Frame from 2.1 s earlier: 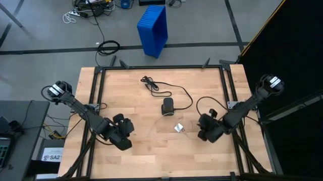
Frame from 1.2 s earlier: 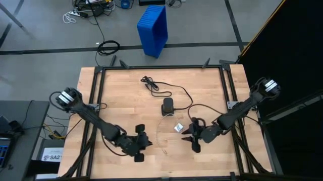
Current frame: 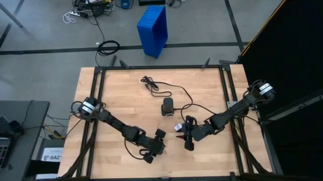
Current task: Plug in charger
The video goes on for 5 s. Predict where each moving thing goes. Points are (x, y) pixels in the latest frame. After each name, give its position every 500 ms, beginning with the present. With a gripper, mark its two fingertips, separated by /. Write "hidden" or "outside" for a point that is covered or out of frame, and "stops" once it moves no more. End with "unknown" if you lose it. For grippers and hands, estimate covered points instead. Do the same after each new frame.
robot's left gripper: (166, 147)/(163, 152) (166, 148)/(164, 153) (166, 149)/(166, 151) (165, 141)/(165, 141) (168, 140)/(168, 140) (169, 139)/(169, 139) (172, 139)/(172, 139) (171, 139)/(171, 139) (170, 137)/(170, 139) (169, 133)/(169, 137) (167, 137)/(167, 143)
robot's right gripper: (177, 136)/(177, 132) (176, 135)/(177, 132) (176, 135)/(176, 131) (176, 137)/(176, 133) (176, 139)/(176, 135) (171, 143)/(171, 136) (171, 141)/(171, 137) (171, 140)/(171, 140) stops

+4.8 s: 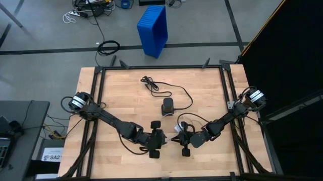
robot's right gripper: (171, 140)/(171, 140) (171, 140)/(171, 140) (171, 141)/(171, 141) (171, 141)/(171, 141) (172, 143)/(171, 139) (171, 141)/(171, 137) (171, 143)/(171, 141) (171, 143)/(171, 140) (170, 139)/(170, 139) (170, 138)/(170, 138) (169, 133)/(169, 133)

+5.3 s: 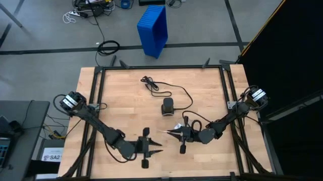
robot's left gripper: (163, 146)/(163, 149) (167, 132)/(168, 141) (167, 129)/(168, 138) (167, 131)/(168, 137) (168, 133)/(168, 137) (168, 135)/(168, 136) (168, 136)/(168, 137) (168, 136)/(168, 137) (168, 137)/(168, 137) (167, 135)/(167, 135) (167, 133)/(167, 133)
robot's right gripper: (167, 132)/(167, 132) (167, 132)/(167, 132) (168, 136)/(168, 136) (168, 137)/(168, 137) (167, 136)/(167, 136) (167, 136)/(167, 136) (167, 137)/(167, 137) (167, 137)/(167, 137) (169, 140)/(169, 139) (175, 141)/(175, 135) (172, 137)/(172, 133)

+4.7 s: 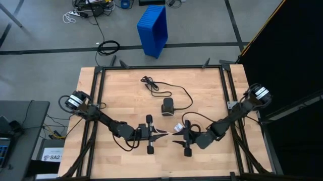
white charger block: (179, 128) (179, 128) (181, 127) (182, 127) (182, 127) hidden (180, 121) (180, 121) (180, 121) (179, 122) hidden
robot's right gripper: (173, 141)/(173, 136) (176, 131)/(176, 128) (181, 129)/(182, 125) (183, 135)/(182, 129) (185, 137)/(183, 131) (181, 136)/(178, 130) (181, 130)/(178, 125) (183, 120)/(183, 115) (180, 126)/(179, 120) (180, 126)/(180, 120) (183, 123)/(183, 119)

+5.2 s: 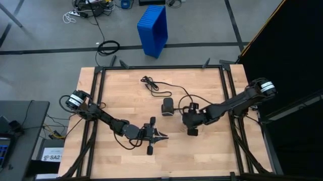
white charger block: hidden (181, 129) (177, 133) (176, 135) (175, 137) (149, 115) (118, 89) (111, 83) stops
white charging cable: (168, 125) (168, 125) (169, 124) (169, 125) (169, 125) (169, 125) (168, 124) (165, 126) (161, 128) (158, 130) (155, 130)
robot's left gripper: (168, 137)/(168, 137) (169, 136)/(169, 136) (169, 135)/(169, 135) (170, 136)/(170, 136) (169, 136)/(169, 136) (169, 136)/(169, 136) (168, 134)/(168, 134) (159, 134)/(159, 134) (153, 136)/(153, 136) (150, 137)/(150, 137) (144, 144)/(144, 144)
robot's right gripper: (185, 122)/(186, 117) (182, 132)/(182, 127) (177, 137)/(177, 132) (177, 138)/(177, 133) (176, 139)/(176, 134) (175, 137)/(175, 136) (177, 132)/(177, 131) (178, 127)/(178, 124) (176, 129)/(176, 124) (173, 129)/(173, 125) (168, 132)/(169, 127)

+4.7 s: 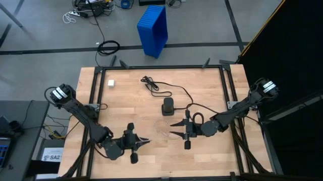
robot's left gripper: (149, 141)/(149, 141) (138, 140)/(138, 140) (138, 140)/(138, 140) (140, 138)/(140, 138) (139, 133)/(139, 133) (136, 134)/(136, 135) (142, 142)/(142, 149) (135, 104)/(139, 109) (124, 82)/(131, 84) (114, 78)/(123, 80) (108, 81)/(117, 82)
robot's right gripper: (170, 131)/(170, 127) (169, 132)/(169, 128) (168, 131)/(168, 127) (160, 127)/(160, 122) (144, 97)/(144, 91) (148, 100)/(147, 94) (157, 106)/(156, 101) (168, 126)/(167, 121) (175, 126)/(175, 121) (179, 134)/(177, 129) (179, 134)/(177, 129)

